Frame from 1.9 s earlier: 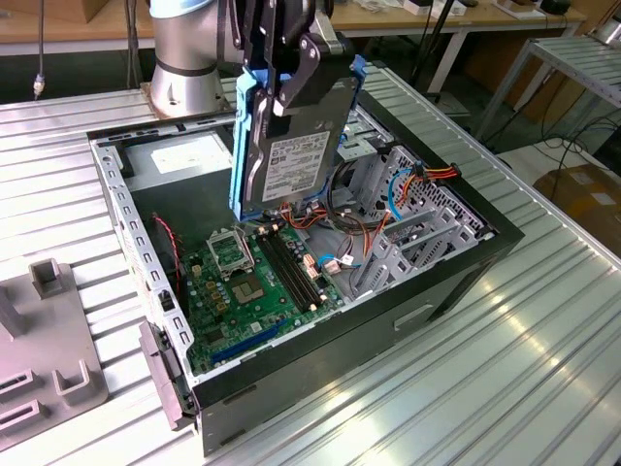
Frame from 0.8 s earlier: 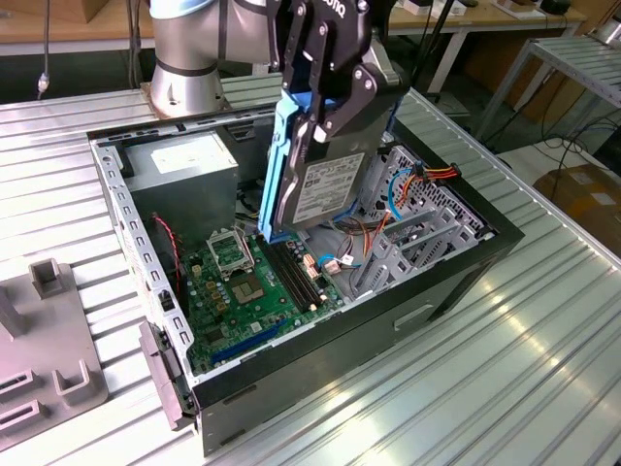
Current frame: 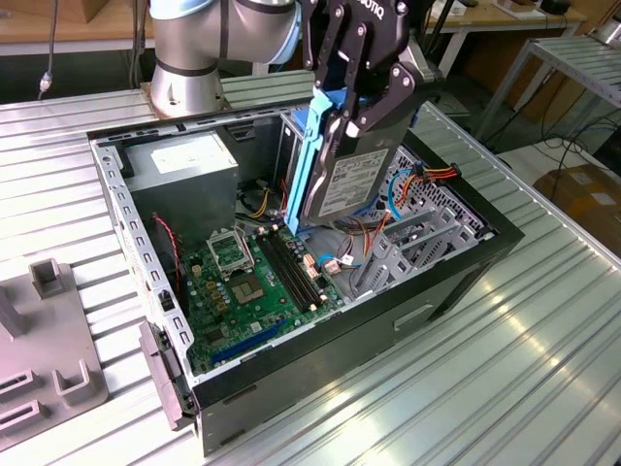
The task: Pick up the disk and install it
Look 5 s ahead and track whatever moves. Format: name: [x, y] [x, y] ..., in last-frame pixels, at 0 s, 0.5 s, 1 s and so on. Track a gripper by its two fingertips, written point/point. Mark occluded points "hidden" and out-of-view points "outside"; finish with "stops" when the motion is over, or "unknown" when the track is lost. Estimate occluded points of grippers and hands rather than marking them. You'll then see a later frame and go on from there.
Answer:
hard disk in blue caddy: [351, 155] [362, 154] [373, 152] [384, 151] [395, 151] [406, 150] [416, 152] [426, 155] [436, 159] [446, 162] [447, 168]
gripper: [325, 132]/[342, 151] [336, 131]/[353, 150] [352, 128]/[369, 147] [366, 126]/[383, 144] [379, 124]/[396, 141] [388, 123]/[406, 141] [399, 135]/[416, 153] [414, 137]/[432, 154] [429, 136]/[447, 153] [434, 139]/[451, 155] [437, 147]/[455, 164]

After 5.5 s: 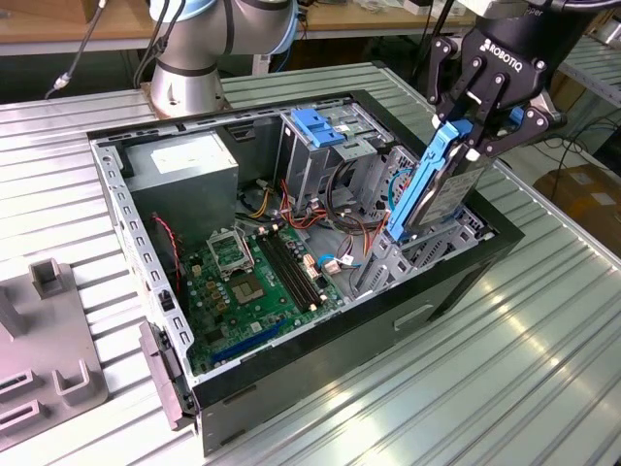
hard disk in blue caddy: [448, 175] [448, 175] [446, 175] [447, 175] [448, 175] [448, 176] [446, 178] [445, 180] [443, 184] [439, 189] [436, 195]
gripper: [438, 151]/[456, 168] [438, 151]/[455, 168] [436, 152]/[454, 169] [436, 152]/[453, 169] [438, 151]/[456, 168] [437, 152]/[455, 169] [436, 154]/[454, 170] [434, 157]/[452, 174] [432, 161]/[449, 178] [428, 168]/[445, 184] [426, 173]/[442, 189]

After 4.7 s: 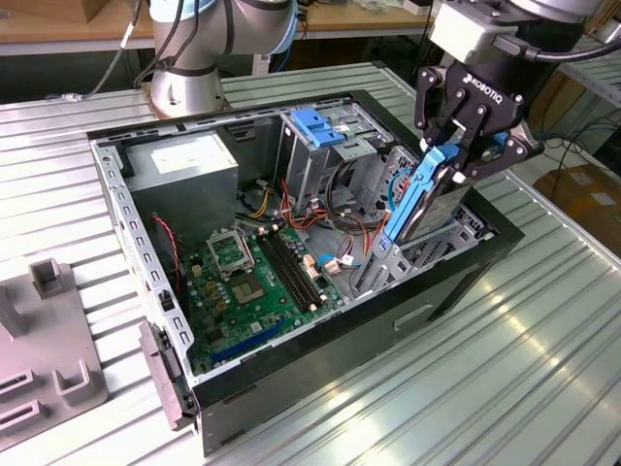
hard disk in blue caddy: [438, 191] [434, 197] [431, 203] [427, 210] [422, 217] [419, 221] [413, 232] [405, 248] stops
gripper: [427, 170]/[444, 187] [424, 175]/[441, 192] [420, 183]/[436, 199] [416, 189]/[432, 206] [412, 198]/[427, 214] [409, 204]/[423, 220] [405, 209]/[420, 225] [405, 209]/[420, 225] [405, 209]/[420, 226] [411, 216]/[413, 219] [412, 218]/[412, 218]

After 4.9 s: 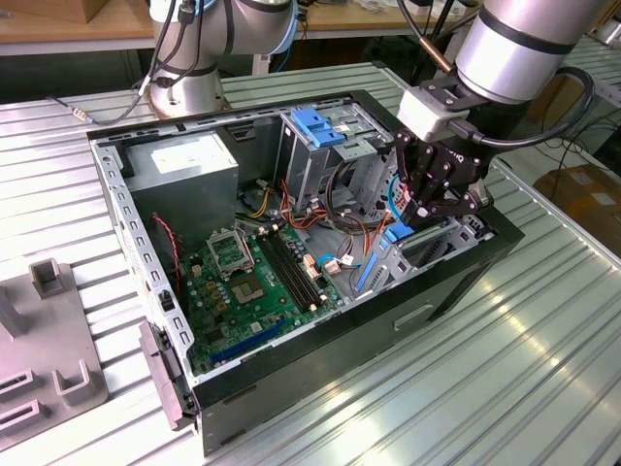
gripper: [412, 218]/[412, 218] [412, 218]/[412, 218] [412, 218]/[412, 218] [413, 217]/[413, 218] [419, 215]/[419, 215] [426, 212]/[426, 212] [427, 212]/[428, 212] [432, 207]/[432, 207] [437, 201]/[437, 201] stops

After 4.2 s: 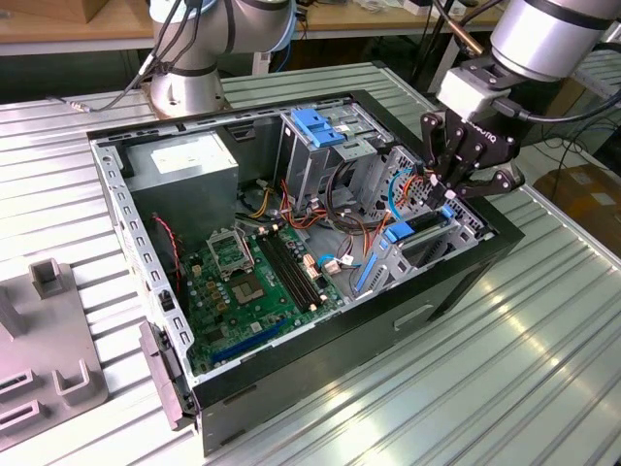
gripper: [437, 201]/[437, 201] [437, 201]/[438, 201] [443, 199]/[443, 199] [453, 194]/[453, 194] [462, 191]/[462, 191] [467, 185]/[467, 186] [470, 183]/[470, 183] [473, 182]/[474, 183] [476, 180]/[481, 183] stops

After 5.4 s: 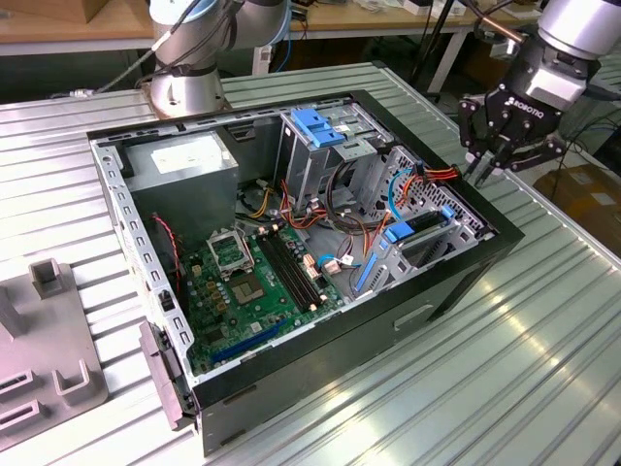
gripper: [470, 175]/[480, 181] [460, 166]/[470, 172] [450, 158]/[460, 163] [448, 157]/[458, 161] [448, 157]/[459, 161] [446, 157]/[462, 163] [449, 156]/[465, 162] [450, 157]/[465, 163] [449, 161]/[464, 166] stops

